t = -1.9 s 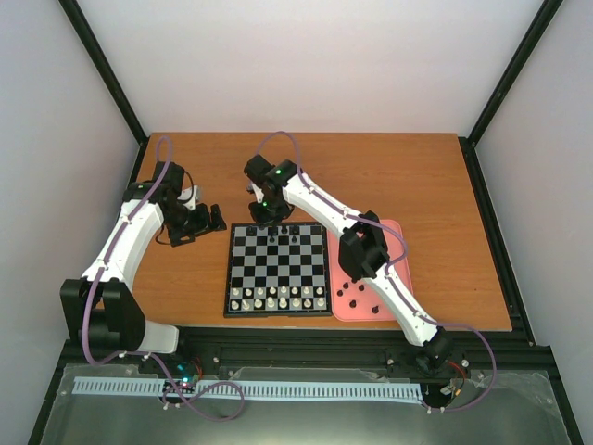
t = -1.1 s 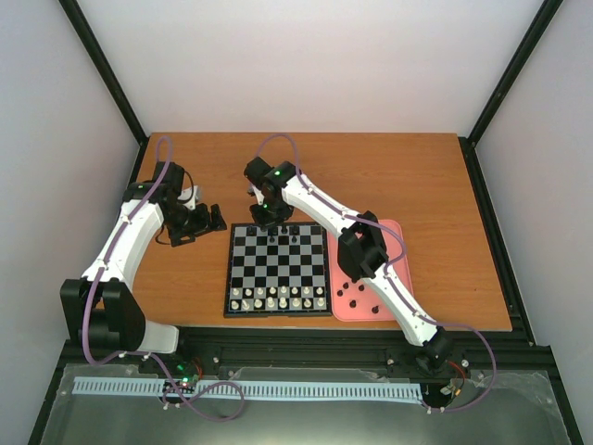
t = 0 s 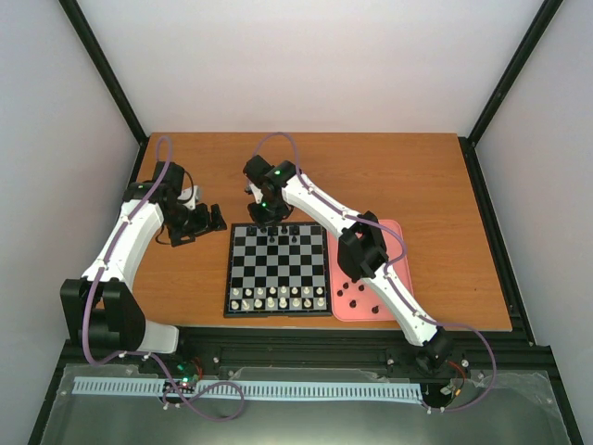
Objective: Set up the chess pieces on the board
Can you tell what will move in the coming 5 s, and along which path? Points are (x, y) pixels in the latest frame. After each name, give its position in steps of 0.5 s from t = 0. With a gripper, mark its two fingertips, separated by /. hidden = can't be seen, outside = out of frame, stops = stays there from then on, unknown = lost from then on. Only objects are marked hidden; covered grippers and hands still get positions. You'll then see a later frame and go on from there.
robot's right gripper: (259, 228)/(263, 226) (258, 228)/(262, 227) (256, 228)/(264, 226) (257, 210)/(270, 205) (336, 240)/(358, 235) (372, 302)/(390, 304) (367, 306)/(382, 308) (365, 301)/(381, 305) (368, 298)/(386, 303) (369, 306)/(385, 310) (370, 307)/(378, 309)

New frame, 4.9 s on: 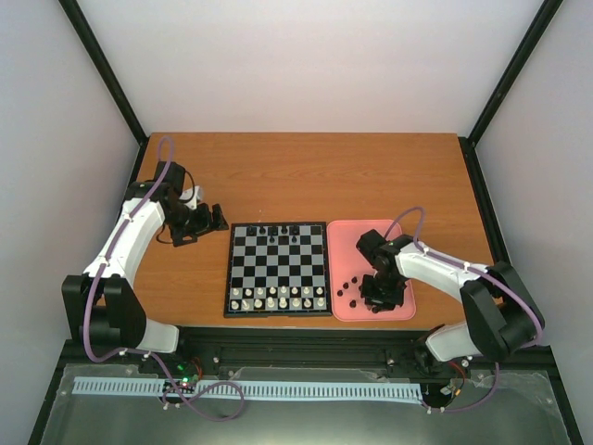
black chess piece: (375, 309) (376, 310) (350, 268) (320, 226) (308, 224) (305, 227) stops
robot's right gripper: (370, 307)/(378, 309) (374, 308)/(377, 309) (361, 267)/(364, 268) (317, 223)/(319, 223) (307, 226)/(309, 226) (303, 228)/(305, 228) (303, 229)/(305, 229) (299, 229)/(307, 229) (301, 223)/(313, 222) (340, 221)/(357, 222) (390, 279)/(405, 282)

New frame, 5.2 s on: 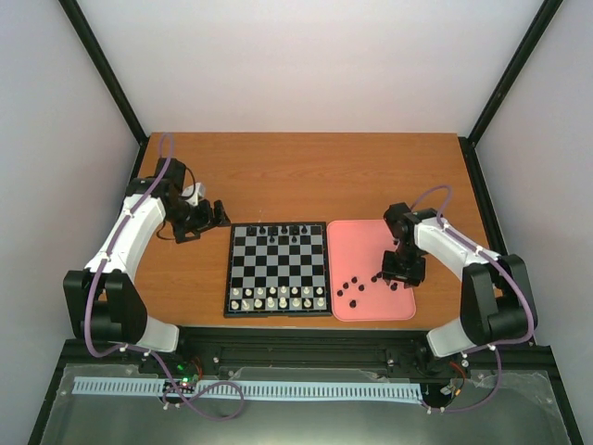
black chess piece: (394, 286) (394, 286) (394, 286) (386, 270) (345, 213) (317, 222) (314, 228) stops
robot's right gripper: (389, 283)/(404, 286) (389, 284)/(401, 287) (393, 285)/(399, 287) (396, 269)/(398, 269) (344, 211)/(346, 211) (316, 222)/(318, 222) (314, 229)/(316, 229) (314, 230)/(316, 230) (311, 230)/(320, 230) (319, 223)/(336, 221) (349, 281)/(368, 278)

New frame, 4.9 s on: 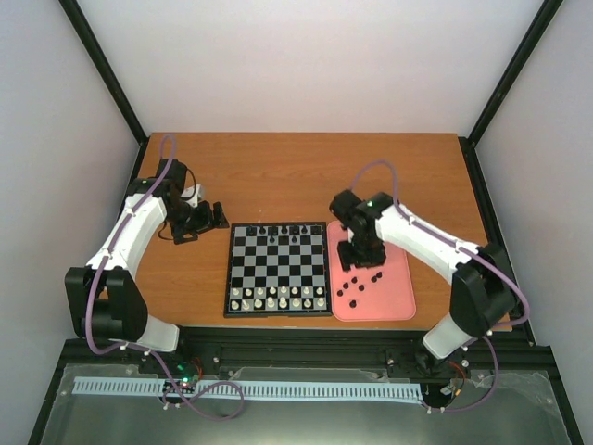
black chess piece: (352, 303) (352, 303) (352, 303) (352, 303) (352, 303) (353, 303) (318, 273) (276, 238) (257, 232) (255, 251) (257, 260)
robot's left gripper: (198, 237)/(228, 226) (198, 237)/(228, 226) (198, 237)/(228, 226) (198, 237)/(229, 226) (198, 237)/(228, 225) (198, 237)/(228, 225) (196, 237)/(227, 225) (172, 242)/(203, 225) (174, 253)/(204, 234) stops
robot's right gripper: (346, 269)/(366, 266) (346, 302)/(362, 300) (346, 304)/(358, 303) (350, 303)/(358, 302) (349, 302)/(357, 301) (352, 302)/(354, 301) (325, 251)/(327, 251) (269, 215)/(271, 214) (248, 221)/(250, 220) (254, 242)/(255, 241) (259, 257)/(261, 256)

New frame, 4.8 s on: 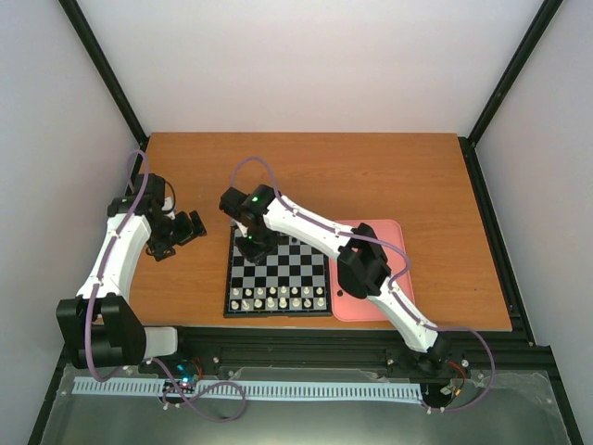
robot's left gripper: (175, 251)/(205, 233) (176, 251)/(206, 233) (177, 251)/(207, 233) (178, 250)/(208, 233) (223, 255)/(250, 252) (250, 251)/(270, 251) (254, 255)/(270, 255) (257, 258)/(268, 258) (260, 260)/(265, 260) (259, 253)/(264, 253) (240, 238)/(252, 237)
robot's right gripper: (256, 260)/(258, 259) (260, 257)/(262, 256) (259, 262)/(264, 259) (255, 253)/(269, 245) (335, 215)/(352, 215) (347, 212)/(363, 213) stops

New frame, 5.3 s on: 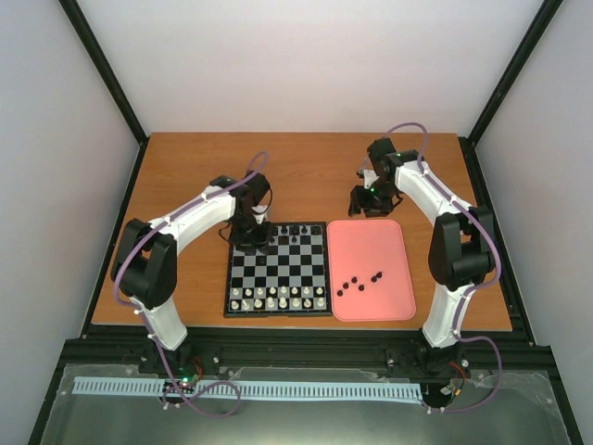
black chess piece: (261, 261) (261, 261) (261, 261) (256, 257) (235, 242) (235, 230) (238, 228) stops
robot's left gripper: (255, 253)/(267, 253) (257, 258)/(268, 258) (259, 260)/(266, 260) (261, 260)/(264, 260) (241, 242)/(243, 242) (235, 229)/(238, 229) (238, 229)/(240, 229) (238, 231)/(242, 231) (230, 229)/(248, 229) (217, 220)/(238, 220) (208, 205)/(242, 204)
robot's right gripper: (350, 214)/(366, 216) (350, 214)/(365, 216) (349, 214)/(365, 216) (348, 215)/(364, 216) (348, 214)/(364, 216) (347, 212)/(362, 214) (346, 212)/(362, 214) (346, 213)/(361, 215) (346, 213)/(361, 214) (348, 216)/(364, 217) (376, 268)/(393, 269)

